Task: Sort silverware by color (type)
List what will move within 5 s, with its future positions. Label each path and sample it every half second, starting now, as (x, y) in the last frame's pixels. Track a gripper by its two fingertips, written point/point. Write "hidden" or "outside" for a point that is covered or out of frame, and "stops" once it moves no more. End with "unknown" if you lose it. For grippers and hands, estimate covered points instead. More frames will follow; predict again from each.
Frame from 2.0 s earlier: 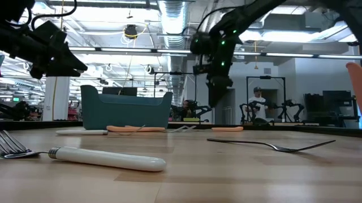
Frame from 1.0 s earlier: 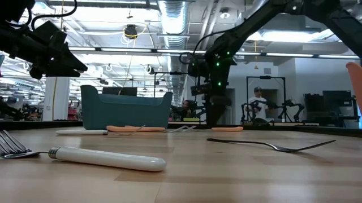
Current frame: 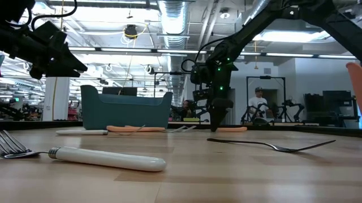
orange-handled fork: (218, 129) (224, 123) (212, 96) (182, 67) (162, 33) (146, 26) (136, 59) (132, 64) (130, 68) (133, 77) (134, 86)
right gripper: (214, 131)/(213, 130) (219, 125)/(218, 124) (207, 96)/(207, 95) (175, 60)/(177, 61) (158, 27)/(160, 28) (144, 21)/(145, 23) (133, 57)/(134, 57) (128, 61)/(129, 61) (126, 64)/(128, 65) (128, 74)/(130, 75) (129, 84)/(131, 84)

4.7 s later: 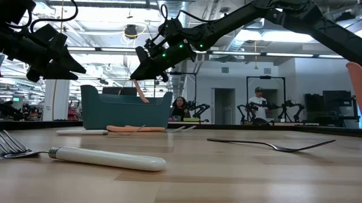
orange-handled fork: (136, 81) (133, 89) (131, 95) (132, 97) (132, 97) (133, 98) hidden hidden hidden hidden hidden
right gripper: (130, 78)/(132, 78) (128, 87)/(130, 88) (127, 94)/(129, 94) (128, 96)/(130, 96) (128, 97)/(130, 97) (129, 98)/(131, 98) (127, 90)/(129, 90) (123, 76)/(126, 76) (145, 47)/(148, 47) (183, 8)/(186, 9) (223, 18)/(226, 16)

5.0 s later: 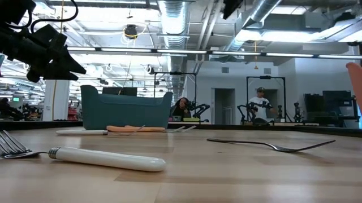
right gripper: (223, 18)/(226, 16) (189, 49)/(190, 46) (158, 76)/(160, 75) (141, 101)/(146, 102) (143, 120)/(147, 120) (145, 123)/(150, 122) (145, 125)/(150, 125) (142, 127)/(148, 127) (145, 117)/(150, 116) (149, 114)/(152, 113) (154, 125)/(155, 122)

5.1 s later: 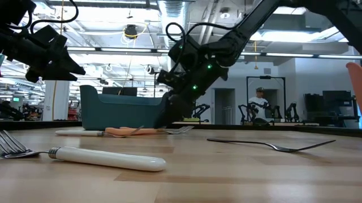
orange-handled fork: (156, 130) (156, 130) (156, 130) (157, 130) (156, 125) (151, 102) (146, 80) (143, 59) (145, 33) (144, 18) (143, 18)
right gripper: (154, 128)/(156, 125) (158, 133)/(159, 130) (159, 132)/(160, 130) (159, 131)/(160, 130) (158, 126)/(160, 125) (153, 104)/(155, 103) (147, 82)/(149, 81) (142, 61)/(144, 60) (143, 35)/(144, 34) (142, 19)/(144, 19) (141, 19)/(143, 19)

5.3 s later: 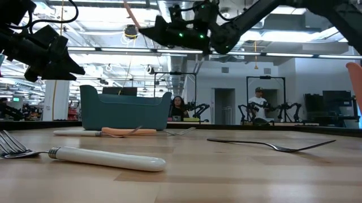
orange-handled fork: (140, 29) (131, 54) (131, 64) (128, 66) (126, 71) (126, 80) (127, 88) (128, 100) (134, 105) hidden hidden
right gripper: (138, 30)/(140, 30) (130, 55)/(131, 54) (129, 64)/(131, 64) (126, 67)/(128, 67) (124, 72)/(126, 71) (124, 80)/(126, 80) (124, 89)/(126, 88) (124, 100)/(126, 100) (130, 106)/(132, 105) (130, 108)/(133, 107) (129, 108)/(134, 108)

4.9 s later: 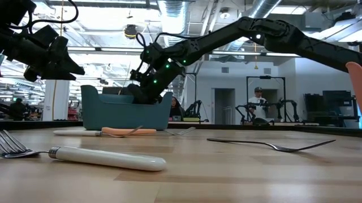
all-metal fork: (271, 145) (271, 145) (271, 145) (271, 145) (271, 145) (271, 145) (271, 145) (271, 145) (271, 145) (269, 146) (258, 146)
right gripper: (130, 108)/(134, 108) (129, 108)/(134, 108) (128, 98)/(134, 99) (146, 66)/(149, 65) (191, 43)/(186, 38) (232, 51)/(226, 46) (264, 62)/(257, 58) (260, 86)/(254, 82) (256, 110)/(251, 107) (253, 132)/(248, 129) (255, 144)/(244, 142)

